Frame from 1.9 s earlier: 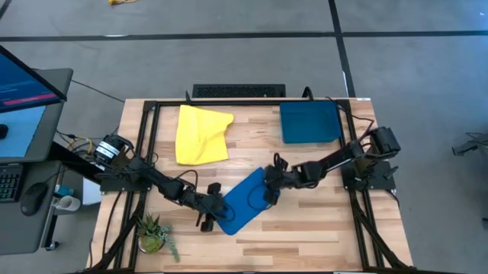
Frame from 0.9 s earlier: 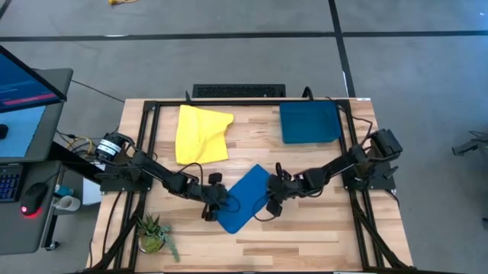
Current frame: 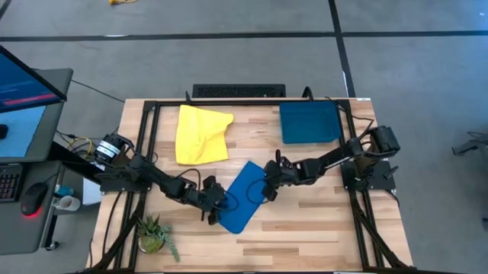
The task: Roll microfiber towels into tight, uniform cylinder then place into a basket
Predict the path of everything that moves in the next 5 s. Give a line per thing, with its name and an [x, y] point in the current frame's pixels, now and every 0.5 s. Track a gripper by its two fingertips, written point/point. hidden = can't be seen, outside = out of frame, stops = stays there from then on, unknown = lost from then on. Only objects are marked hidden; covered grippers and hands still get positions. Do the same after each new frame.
blue microfiber towel: [243, 197] [243, 199] [244, 200] [244, 199] [244, 199] [244, 198] [244, 193] [241, 181] stops
robot's left gripper: [228, 199]/[228, 206] [228, 200]/[229, 206] [230, 200]/[231, 207] [232, 198]/[233, 204] [240, 191]/[240, 198] [247, 178]/[248, 184] [247, 171]/[248, 177] [238, 157]/[241, 162] [230, 160]/[233, 166] [208, 149]/[212, 154] [205, 146]/[209, 152]
robot's right gripper: [263, 181]/[265, 177] [264, 188]/[266, 185] [265, 179]/[267, 177] [264, 173]/[265, 171] [268, 173]/[270, 170] [277, 152]/[279, 149] [276, 156]/[278, 153] [276, 154]/[278, 152] [271, 162]/[273, 160] [253, 176]/[254, 173] [242, 190]/[243, 187]

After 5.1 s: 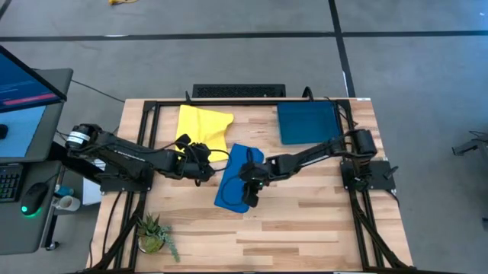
blue microfiber towel: [239, 178] [244, 179] [249, 179] [256, 179] stops
robot's left gripper: [205, 146]/[209, 151] [205, 146]/[209, 152] [206, 151]/[210, 156] [207, 153]/[211, 159] [221, 172]/[222, 179] [224, 191]/[224, 198] [235, 205]/[233, 212] [237, 206]/[234, 215] [243, 209]/[240, 218] [245, 208]/[241, 216] [246, 200]/[243, 209]
robot's right gripper: [242, 192]/[243, 189] [251, 193]/[252, 190] [265, 192]/[266, 189] [269, 191]/[270, 187] [276, 189]/[277, 186] [278, 187]/[279, 183] [275, 202]/[276, 198] [269, 205]/[270, 200] [270, 211]/[270, 202] stops

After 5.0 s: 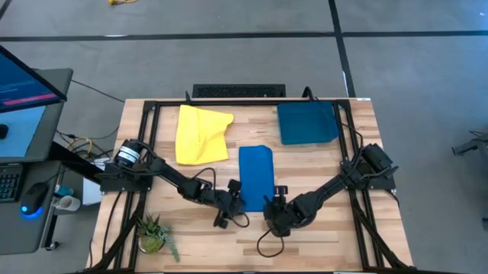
blue microfiber towel: [257, 179] [256, 183] [254, 186] [250, 192] [246, 193] [246, 190] stops
robot's left gripper: [246, 200]/[243, 209] [244, 206]/[244, 207] [242, 211]/[242, 211] [236, 211]/[236, 211] [236, 188]/[236, 189] [237, 178]/[237, 179] [239, 179]/[239, 179] [239, 179]/[239, 180] [237, 176]/[238, 182] [236, 173]/[237, 182] [234, 175]/[235, 185]
robot's right gripper: [271, 213]/[271, 204] [270, 209]/[270, 207] [267, 218]/[267, 217] [264, 226]/[264, 226] [263, 201]/[263, 201] [265, 190]/[265, 190] [263, 195]/[263, 195] [263, 191]/[263, 191] [263, 192]/[263, 191] [261, 192]/[263, 186] [269, 187]/[272, 180]

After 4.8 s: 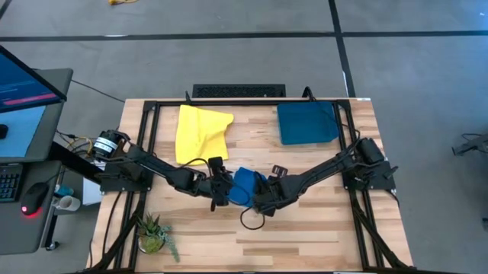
robot's left gripper: [233, 172]/[235, 182] [232, 183]/[232, 192] [236, 184]/[236, 193] [240, 177]/[240, 185] [240, 179]/[241, 187] [239, 178]/[241, 185] [239, 178]/[242, 184] [239, 177]/[241, 184] [240, 180]/[242, 188] [241, 187]/[241, 196] [240, 187]/[240, 195]
robot's right gripper: [265, 191]/[268, 184] [271, 182]/[273, 175] [263, 199]/[264, 192] [254, 210]/[254, 203] [258, 208]/[258, 203] [266, 199]/[266, 196] [258, 195]/[259, 192] [260, 200]/[260, 197] stops

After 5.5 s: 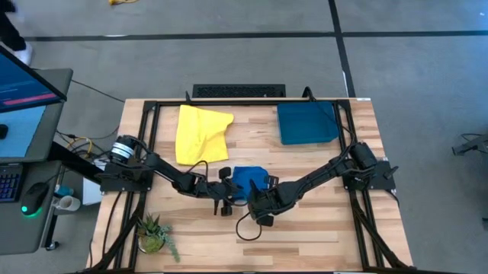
robot's left gripper: [243, 189]/[244, 197] [242, 191]/[242, 199] [242, 188]/[242, 196] [235, 195]/[234, 205] [236, 199]/[234, 207] [240, 200]/[238, 208] [241, 196]/[239, 204] [239, 192]/[238, 200] [238, 196]/[237, 198] [236, 204]/[236, 205] [235, 206]/[235, 207]
robot's right gripper: [261, 201]/[261, 198] [261, 200]/[262, 197] [267, 197]/[268, 194] [278, 195]/[278, 192] [272, 197]/[273, 194] [267, 197]/[268, 194] [267, 201]/[267, 194] [266, 199]/[266, 192] [266, 199]/[266, 197] [266, 214]/[266, 214] [263, 218]/[263, 217]

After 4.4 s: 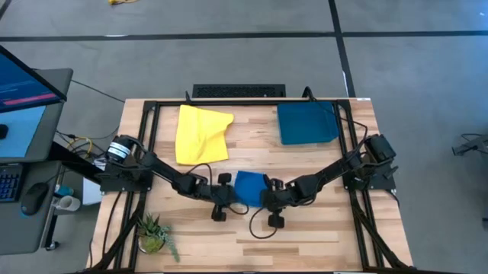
robot's left gripper: [237, 201]/[237, 202] [235, 207]/[235, 207] [235, 204]/[235, 205] [234, 204]/[234, 209] [234, 203]/[234, 209] [235, 200]/[234, 208] [233, 207]/[231, 215] [234, 210]/[231, 219] [236, 202]/[234, 211] [238, 190]/[238, 198] [240, 194]/[240, 203]
robot's right gripper: [266, 209]/[266, 209] [263, 219]/[263, 219] [263, 212]/[263, 211] stops

